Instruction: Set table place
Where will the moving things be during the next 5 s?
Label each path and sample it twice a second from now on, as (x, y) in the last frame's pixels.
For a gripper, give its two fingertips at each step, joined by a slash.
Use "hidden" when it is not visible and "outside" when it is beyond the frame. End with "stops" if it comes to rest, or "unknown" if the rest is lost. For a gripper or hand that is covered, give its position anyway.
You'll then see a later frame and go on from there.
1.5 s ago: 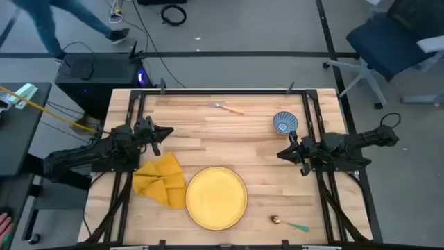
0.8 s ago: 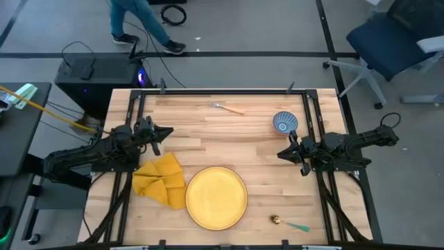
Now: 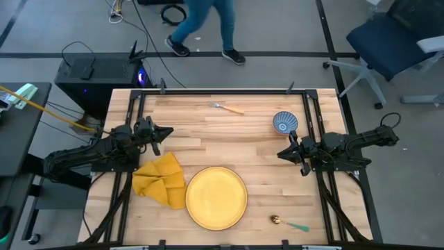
robot's right gripper: (278, 156)/(277, 154) (278, 156)/(277, 154) (278, 156)/(277, 154) (278, 156)/(277, 154) (319, 127)/(317, 125) (336, 116)/(334, 114) (325, 102)/(323, 100) (263, 168)/(263, 166) (267, 225)/(268, 223) (249, 233)/(248, 231) (236, 237)/(236, 234)

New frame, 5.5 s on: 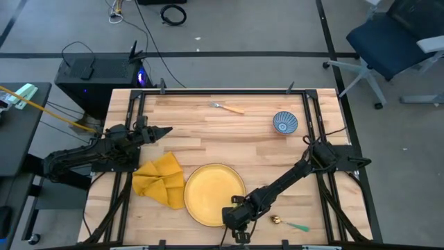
yellow plate: (215, 195) (209, 184) (204, 175) (200, 169) stops
yellow cloth napkin: (160, 181) (160, 181) (160, 181) (160, 181) (160, 181) (160, 181) (160, 181) (160, 181) (160, 181) (160, 181) (157, 172)
robot's left gripper: (172, 129)/(172, 129) (173, 131)/(172, 131) (173, 137)/(173, 137) (173, 139)/(173, 139) (171, 155)/(171, 155) (172, 172)/(172, 172) (174, 174)/(174, 174) (160, 168)/(160, 168) (155, 191)/(155, 191) (157, 192)/(157, 192) (156, 170)/(156, 170)
robot's right gripper: (232, 227)/(231, 225) (226, 214)/(226, 213) (224, 199)/(224, 199) (222, 190)/(222, 190) (230, 184)/(230, 184) (232, 174)/(232, 174) stops

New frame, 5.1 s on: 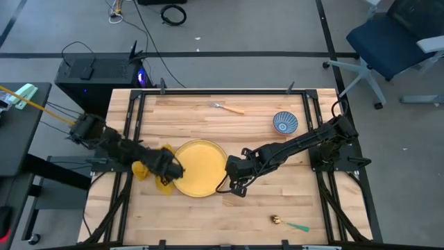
yellow cloth napkin: (157, 170) (157, 153) (157, 135) (157, 129) stops
robot's left gripper: (156, 168)/(156, 168) (159, 153)/(159, 153) (159, 136)/(159, 136) (164, 116)/(164, 116) (161, 123)/(161, 123) (158, 133)/(158, 133) (147, 153)/(147, 153) (162, 157)/(162, 157) stops
robot's right gripper: (234, 177)/(234, 176) (232, 177)/(233, 176) (232, 177)/(233, 176) (232, 177)/(233, 176) (232, 177)/(233, 176) (235, 176)/(235, 176) (242, 175)/(243, 174) (248, 151)/(248, 150) (281, 100)/(281, 100) (296, 98)/(297, 98) (298, 118)/(302, 118)

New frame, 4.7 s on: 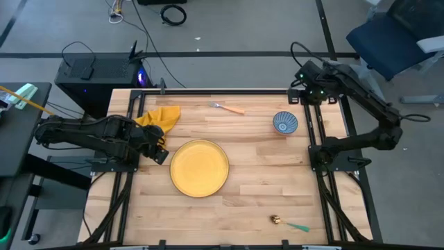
blue patterned bowl: (285, 123) (285, 123) (285, 123) (285, 123) (285, 123) (285, 123) (284, 122) (283, 119) (266, 107) (242, 107) (214, 150)
robot's right gripper: (302, 104)/(304, 104) (294, 123)/(298, 124) (296, 124)/(300, 124) (295, 123)/(299, 123) (293, 124)/(297, 125) (292, 125)/(296, 126) (293, 125)/(294, 125) (293, 120)/(293, 120) (281, 96)/(281, 96) (247, 102)/(247, 102) (221, 145)/(222, 144)

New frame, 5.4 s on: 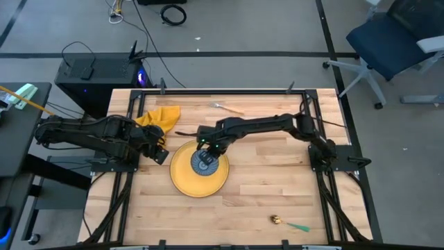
robot's right gripper: (213, 156)/(213, 156) (209, 161)/(209, 161) (210, 160)/(211, 160) (210, 160)/(211, 160) (210, 160)/(211, 160) (209, 162)/(210, 161) (206, 162)/(208, 161) (205, 160)/(207, 159) (204, 160)/(206, 158) (207, 159)/(209, 158) (207, 155)/(209, 153)

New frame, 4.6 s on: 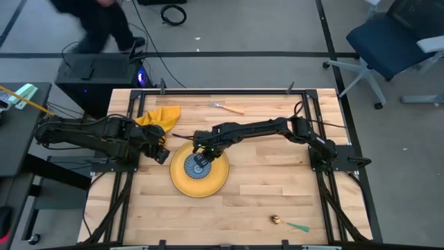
robot's right gripper: (207, 159)/(210, 158) (207, 152)/(209, 150) (224, 110)/(225, 107) (250, 43)/(252, 42) (241, 87)/(242, 85) (228, 107)/(228, 103) (234, 109)/(235, 106) (233, 112)/(234, 109) stops

